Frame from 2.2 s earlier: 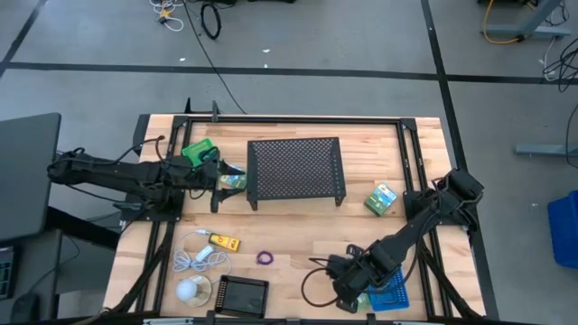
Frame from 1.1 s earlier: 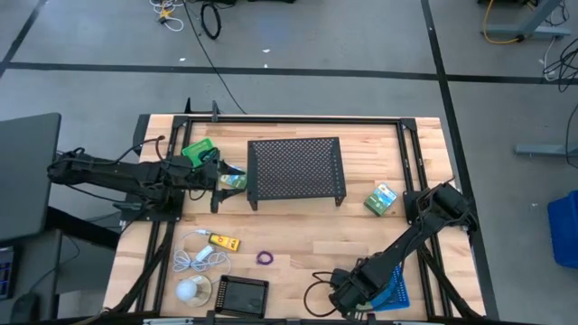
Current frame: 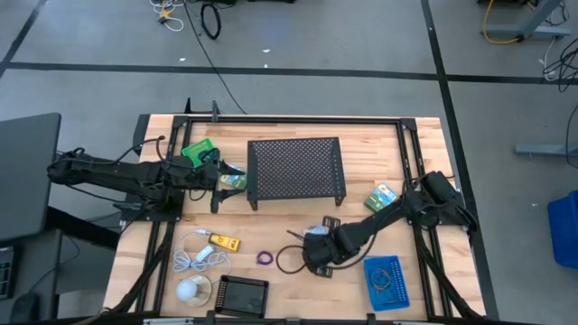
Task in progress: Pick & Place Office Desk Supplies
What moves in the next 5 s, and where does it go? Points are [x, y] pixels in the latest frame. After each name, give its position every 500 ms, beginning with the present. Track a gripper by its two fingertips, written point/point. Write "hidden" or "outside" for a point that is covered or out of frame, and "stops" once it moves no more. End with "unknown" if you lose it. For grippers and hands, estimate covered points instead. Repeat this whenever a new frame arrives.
green and blue small box: [321, 240] [316, 240] [315, 241] [316, 238] [322, 231] [324, 228] [324, 227] [326, 225] [328, 223] hidden hidden
robot's right gripper: [320, 245]/[320, 245] [313, 256]/[313, 256] [304, 265]/[304, 265] [312, 263]/[312, 263] [324, 251]/[324, 251] [338, 248]/[338, 248] [324, 252]/[324, 252] [328, 239]/[328, 238] [338, 230]/[338, 230] [304, 248]/[309, 239] [306, 231]/[313, 220]

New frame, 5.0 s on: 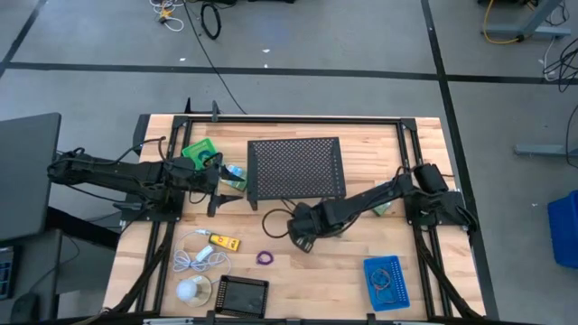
green and blue small box: hidden hidden [335, 217] [335, 217] [337, 219] [342, 222] [348, 225] [354, 226] [360, 226] stops
robot's right gripper: [306, 231]/[313, 220] [315, 229]/[321, 219] [322, 227]/[324, 223] [322, 233]/[322, 232] [317, 237]/[321, 230] [315, 225]/[320, 217] [329, 226]/[333, 219] [347, 240]/[352, 234] [345, 239]/[349, 233] [351, 241]/[354, 234] [352, 235]/[354, 231]

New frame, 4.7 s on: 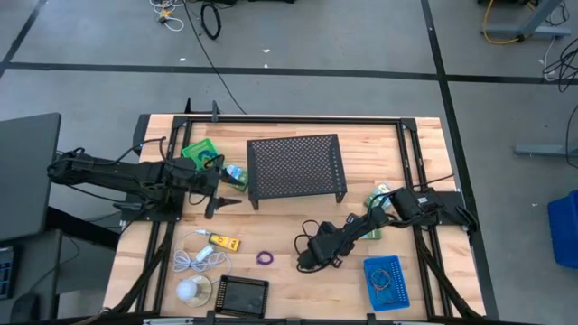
green and blue small box: [364, 227] [364, 227] [364, 230] [337, 229] [328, 230] [319, 231] [310, 235] [295, 242] [277, 253] [262, 265] [253, 280]
robot's right gripper: [353, 239]/[357, 233] [353, 233]/[353, 233] [353, 237]/[353, 237] [330, 236]/[330, 236] [323, 236]/[323, 236] [315, 239]/[315, 239] [306, 244]/[306, 244] [294, 249]/[294, 249] [280, 258]/[280, 258] [269, 271]/[269, 271] [262, 287]/[262, 287]

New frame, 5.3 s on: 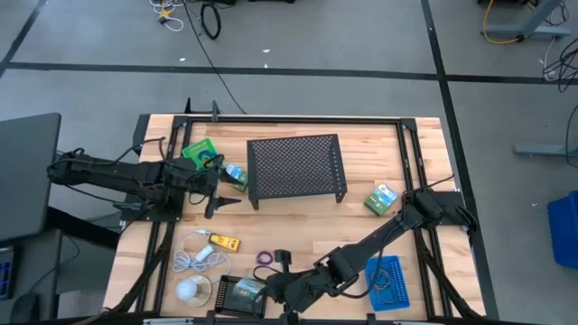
green and blue small box: [249, 290] [245, 297] [240, 300] [238, 296] [241, 298] [246, 301] stops
robot's right gripper: [259, 292]/[259, 292] [254, 301]/[254, 301] [245, 298]/[245, 298] [243, 295]/[243, 295] [243, 296]/[242, 296] [241, 290]/[241, 290] [263, 287]/[262, 285] [260, 315]/[256, 300] [273, 290]/[271, 279] [313, 242]/[313, 231] [303, 249]/[301, 238]

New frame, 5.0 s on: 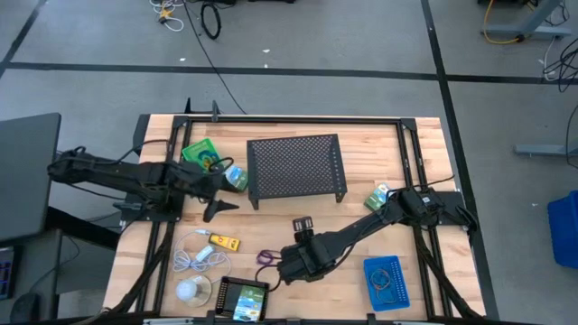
robot's left gripper: [241, 193]/[239, 207] [232, 223]/[228, 237] [233, 221]/[230, 235] [243, 222]/[237, 239] [240, 210]/[237, 227] [237, 193]/[237, 211] [232, 193]/[231, 210] [247, 230]/[241, 246] [260, 239]/[256, 254] [266, 240]/[264, 255] [266, 243]/[265, 253]
robot's right gripper: [303, 249]/[301, 238] [305, 251]/[302, 240] [328, 239]/[329, 229] [278, 266]/[277, 254] [278, 258]/[276, 247] [275, 256]/[272, 245] [269, 260]/[266, 250] [268, 258]/[265, 246] [282, 251]/[281, 239] [288, 251]/[287, 238] [288, 248]/[288, 236]

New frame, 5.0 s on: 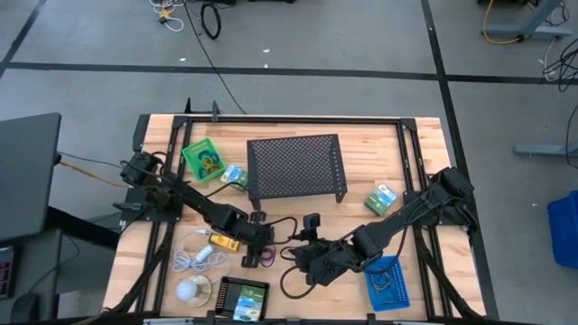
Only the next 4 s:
purple ring: [266, 255] [266, 251] [267, 251] [255, 243] [244, 223] [239, 184] [228, 160] [215, 163] [209, 163]
robot's left gripper: [266, 243]/[265, 253] [267, 245]/[267, 246] [269, 246]/[269, 247] [259, 240]/[258, 241] [243, 222]/[243, 222] [236, 175]/[236, 176] [225, 154]/[225, 154] [211, 154]/[212, 155] [205, 162]/[206, 162]
robot's right gripper: [288, 248]/[288, 236] [288, 248]/[288, 236] [288, 250]/[287, 238] [279, 263]/[277, 250] [268, 284]/[262, 271] [282, 260]/[277, 247] [283, 247]/[281, 233] stops

